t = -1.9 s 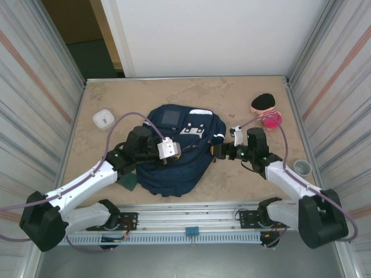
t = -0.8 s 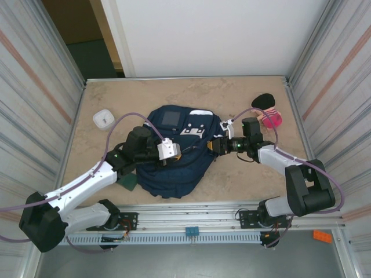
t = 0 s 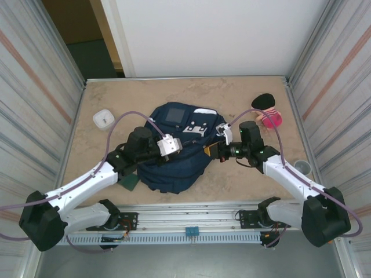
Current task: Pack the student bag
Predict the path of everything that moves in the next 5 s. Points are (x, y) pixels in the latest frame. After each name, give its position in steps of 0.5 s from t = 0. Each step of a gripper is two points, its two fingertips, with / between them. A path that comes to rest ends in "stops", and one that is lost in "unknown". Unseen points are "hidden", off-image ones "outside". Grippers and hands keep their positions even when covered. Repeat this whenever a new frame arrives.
left gripper: (180, 147)/(180, 149) (182, 147)/(181, 149) (182, 145)/(181, 148) (182, 145)/(181, 148) (183, 142)/(183, 144) stops
right gripper: (204, 148)/(206, 152) (204, 153)/(205, 156) (204, 153)/(205, 156) (203, 151)/(205, 155) (205, 151)/(203, 157) (206, 151)/(201, 159) (207, 140)/(202, 146) (204, 142)/(199, 148) (201, 144)/(197, 150) (198, 144)/(196, 150) (197, 141)/(196, 146)

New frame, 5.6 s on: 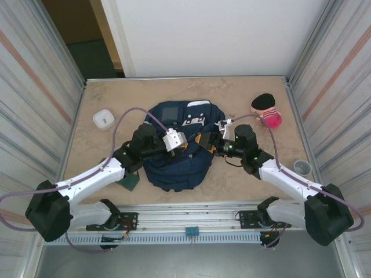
navy blue backpack: (182, 144) (182, 145) (182, 144) (182, 144) (182, 144) (182, 144) (184, 141) (185, 142) (187, 141) (189, 141) (192, 146)
left gripper: (187, 144)/(187, 146) (186, 148)/(186, 150) (187, 154)/(188, 159) (195, 156)/(197, 162) (202, 155)/(202, 160) (202, 156)/(203, 159) (183, 161)/(183, 164) (182, 159)/(182, 162) (178, 158)/(178, 161) (172, 156)/(172, 159) (166, 149)/(167, 152)
right gripper: (196, 138)/(195, 141) (196, 139)/(195, 142) (195, 140)/(194, 143) (195, 139)/(194, 143) (195, 138)/(194, 142) (197, 137)/(196, 140) (206, 133)/(205, 136) (195, 138)/(193, 141) (197, 133)/(196, 136) (203, 127)/(202, 130) (203, 126)/(202, 129)

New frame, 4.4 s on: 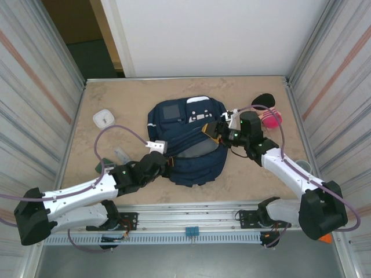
navy blue backpack: (189, 140) (191, 145) (193, 150) (196, 152) (197, 143) (197, 131) stops
dark green pencil case: (117, 174) (117, 174) (117, 174) (117, 174) (117, 174) (117, 174) (120, 174) (130, 173) (140, 173) stops
ID card in grey holder: (109, 173) hidden hidden hidden hidden hidden hidden hidden (134, 174) stops
left gripper: (173, 158)/(173, 160) (167, 151)/(168, 154) (162, 144)/(163, 147) (158, 138)/(159, 141) (153, 138)/(155, 143) (139, 152)/(143, 159) (131, 166)/(135, 173) (140, 167)/(142, 176) (150, 167)/(149, 178) (135, 151)/(133, 163) (126, 167)/(119, 178)
right gripper: (203, 127)/(202, 130) (203, 127)/(202, 129) (203, 126)/(202, 129) (204, 123)/(203, 125) (205, 120)/(204, 123) (209, 129)/(207, 135) (212, 144)/(211, 152) (201, 146)/(202, 155) (191, 148)/(193, 158) (169, 164)/(172, 174) (155, 172)/(152, 185)

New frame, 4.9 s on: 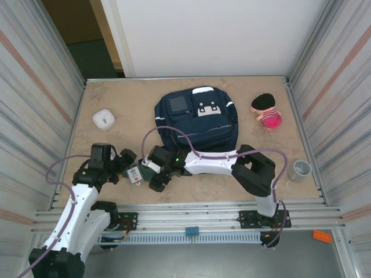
navy blue backpack: (197, 129) (197, 129) (197, 129) (197, 129) (197, 129) (196, 128) (195, 125) (194, 132) (194, 139) stops
dark green pencil case: (142, 173) (141, 174) (148, 161) (159, 144) (196, 120) (239, 123) (239, 126) (241, 133) (236, 148) (214, 150) (201, 148)
left gripper: (126, 167)/(119, 178) (126, 167)/(119, 178) (125, 158)/(119, 170) (128, 148)/(123, 159) (151, 134)/(151, 145) (197, 144)/(194, 152) (202, 139)/(200, 143) (196, 136)/(194, 139) (193, 130)/(192, 133) (193, 121)/(192, 124) (194, 119)/(192, 121)
right gripper: (155, 172)/(152, 185) (155, 173)/(153, 185) (161, 160)/(159, 172) (171, 146)/(170, 157) (203, 135)/(201, 144) (236, 137)/(234, 145) (237, 140)/(236, 148) (239, 146)/(238, 154) (235, 159)/(234, 168) (215, 161)/(216, 171) (202, 153)/(203, 162)

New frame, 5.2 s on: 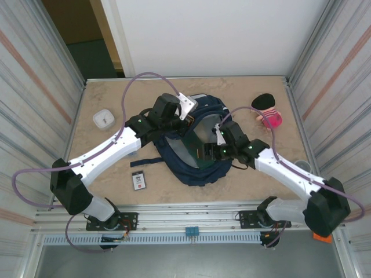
dark green pencil case: (197, 149) (196, 148) (192, 145) (188, 140) (183, 136) (176, 130) (176, 129) hidden hidden hidden hidden
left gripper: (194, 118)/(192, 121) (194, 117)/(192, 120) (194, 117)/(192, 120) (194, 117)/(192, 120) (194, 117)/(192, 120) (194, 117)/(192, 120) (194, 121)/(192, 124) (191, 132)/(189, 136) (181, 143)/(181, 150) (172, 154)/(173, 164) (141, 180)/(155, 176)
right gripper: (198, 149)/(199, 158) (205, 158)/(204, 167) (200, 152)/(199, 160) (197, 145)/(195, 153) (194, 144)/(192, 151) (189, 140)/(187, 147) (203, 144)/(201, 152) (218, 149)/(216, 158) (216, 151)/(214, 160) (214, 152)/(212, 161) (210, 152)/(209, 162)

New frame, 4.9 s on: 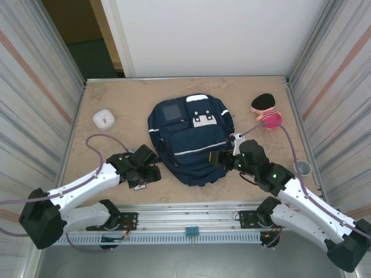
ID card in grey holder: (139, 180) (139, 180) (139, 180) (138, 179) (153, 170) (175, 157) (186, 156) (189, 154) (216, 137) (245, 127) (245, 128)
left gripper: (144, 178)/(158, 175) (127, 187)/(145, 180) (128, 184)/(147, 179) (130, 182)/(145, 178) (148, 173)/(159, 173) (169, 162)/(179, 166) (179, 161)/(188, 168) (182, 158)/(192, 165) (191, 151)/(200, 161) (206, 153)/(210, 162) (203, 151)/(204, 154)
right gripper: (210, 152)/(209, 162) (207, 152)/(206, 162) (206, 153)/(205, 163) (204, 154)/(203, 164) (197, 151)/(198, 161) (190, 150)/(192, 159) (189, 150)/(190, 158) (192, 148)/(191, 154) (220, 134)/(219, 138) (249, 125)/(247, 128) (249, 126)/(247, 129)

